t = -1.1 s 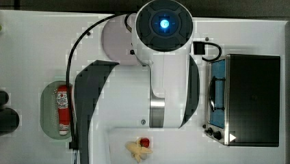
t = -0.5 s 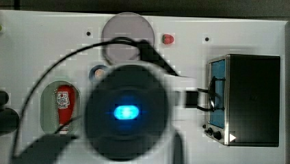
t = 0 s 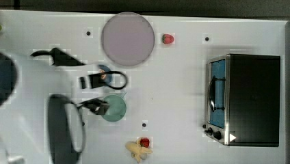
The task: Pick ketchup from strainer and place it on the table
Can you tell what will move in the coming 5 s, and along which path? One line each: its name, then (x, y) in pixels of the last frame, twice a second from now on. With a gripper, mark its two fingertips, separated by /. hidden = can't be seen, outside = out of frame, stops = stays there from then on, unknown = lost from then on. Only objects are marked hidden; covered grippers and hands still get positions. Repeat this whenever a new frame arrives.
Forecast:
red ketchup bottle: hidden (65, 108) (65, 108) (65, 108) (65, 108) (65, 107) (60, 105) (53, 101) (45, 86) hidden hidden
gripper: (99, 104)/(74, 89) (63, 112)/(37, 104) (53, 118)/(28, 115) (67, 113)/(45, 113) (72, 112)/(52, 110) (73, 108)/(58, 106) (71, 106)/(58, 105) (61, 107)/(46, 103) (45, 92)/(27, 86) (112, 61)/(94, 57) (179, 67)/(164, 60)

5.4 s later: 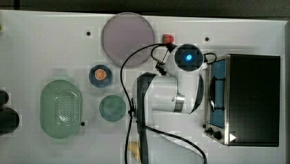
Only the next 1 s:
gripper: (178, 79)/(165, 73) (160, 90)/(147, 86) (158, 96)/(140, 90)

